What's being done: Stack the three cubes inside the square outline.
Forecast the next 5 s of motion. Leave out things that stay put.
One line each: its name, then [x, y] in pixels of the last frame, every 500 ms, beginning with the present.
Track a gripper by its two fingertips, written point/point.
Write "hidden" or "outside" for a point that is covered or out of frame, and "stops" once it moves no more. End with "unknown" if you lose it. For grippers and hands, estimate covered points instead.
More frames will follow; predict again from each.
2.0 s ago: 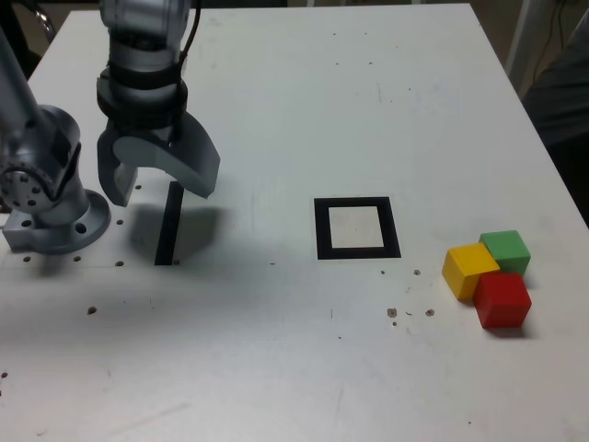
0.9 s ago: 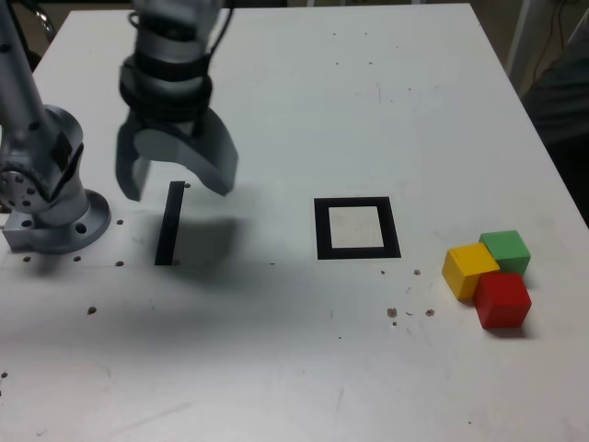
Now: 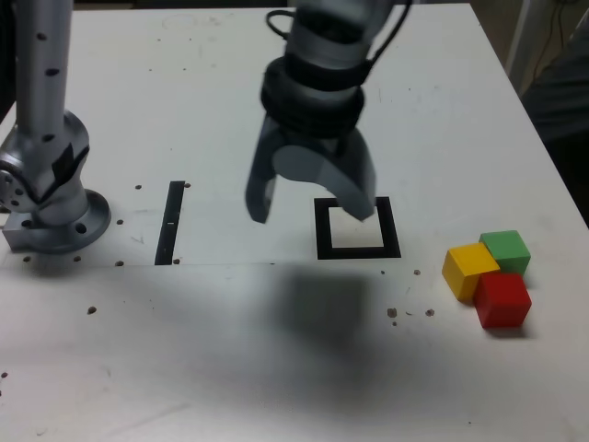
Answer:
red cube: [502, 300] [502, 300] [502, 300] [502, 300] [502, 300] [502, 300] [504, 300] [502, 303] [499, 283] [449, 229] [371, 188]
gripper: [349, 234]/[264, 209] [428, 245]/[339, 228] [492, 271]/[401, 263] [540, 304]/[445, 298] [555, 333]/[464, 327] [530, 340]/[469, 337] [505, 336]/[475, 335] [506, 337]/[476, 336] [520, 325]/[486, 324] [460, 269]/[426, 266] [368, 218]/[338, 211]

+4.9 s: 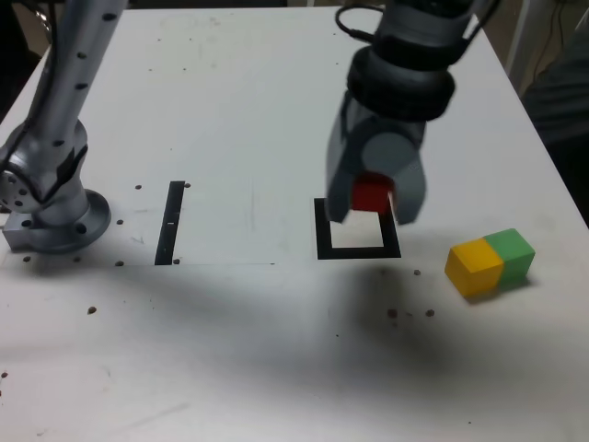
red cube: [373, 187] [364, 191] [365, 204] [364, 215] stops
gripper: [375, 222]/[344, 216] [362, 222]/[334, 216] [370, 238]/[343, 233] [411, 250]/[338, 238] [409, 248]/[332, 237] [421, 202]/[339, 194] [437, 187]/[357, 156] [445, 240]/[383, 185] [468, 282]/[413, 220] [473, 306]/[421, 245] [449, 295]/[424, 264]

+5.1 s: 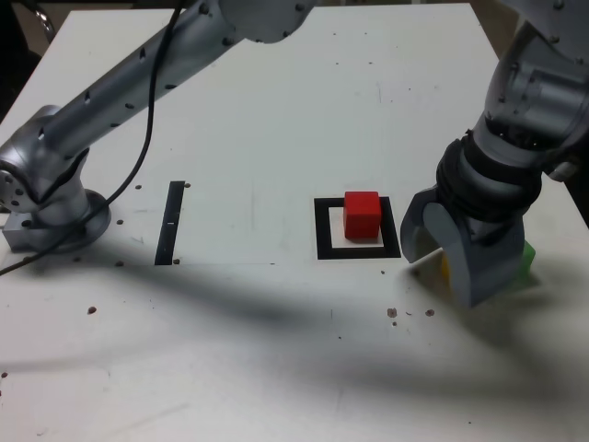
yellow cube: [469, 263] [458, 260] [438, 210] [374, 175] [350, 165] [359, 177] [366, 186] stops
gripper: [447, 290]/[426, 266] [444, 291]/[424, 268] [433, 248]/[410, 228] [367, 183]/[339, 171] [356, 197]/[328, 190] [364, 208]/[336, 201] [390, 222]/[343, 211] [420, 224]/[340, 206] [425, 162]/[341, 145] [522, 173]/[427, 146] [549, 225]/[466, 177]

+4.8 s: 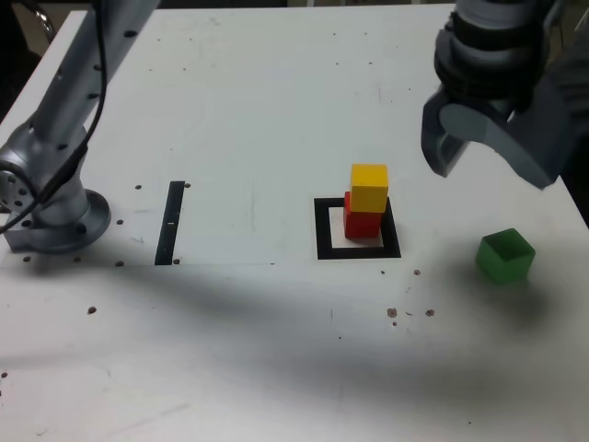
green cube: [505, 257] [505, 257] [505, 257] [505, 257] [502, 256] [481, 226] [449, 178] [418, 129] [398, 131] [381, 145] [369, 156]
gripper: [545, 202]/[453, 165] [537, 249]/[466, 191] [539, 281]/[476, 221] [521, 292]/[480, 253] [497, 269]/[480, 253] [497, 270]/[480, 254] [507, 230]/[486, 216] [440, 137]/[417, 128] [377, 147]/[354, 141] [371, 163]/[347, 157] [391, 175]/[352, 167]

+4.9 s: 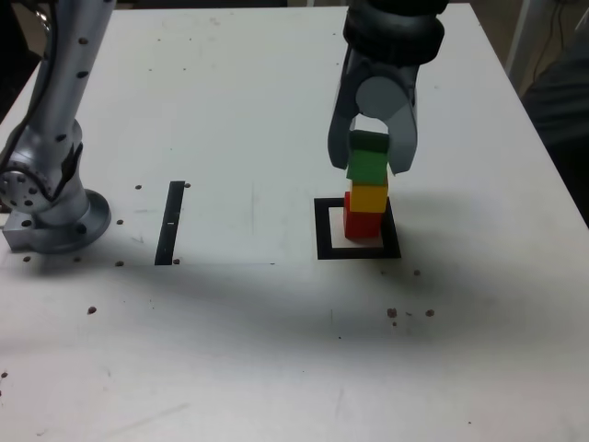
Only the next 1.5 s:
gripper: [376, 172]/[350, 166] [432, 185]/[347, 165] [428, 162]/[341, 146] [355, 152]/[269, 132]

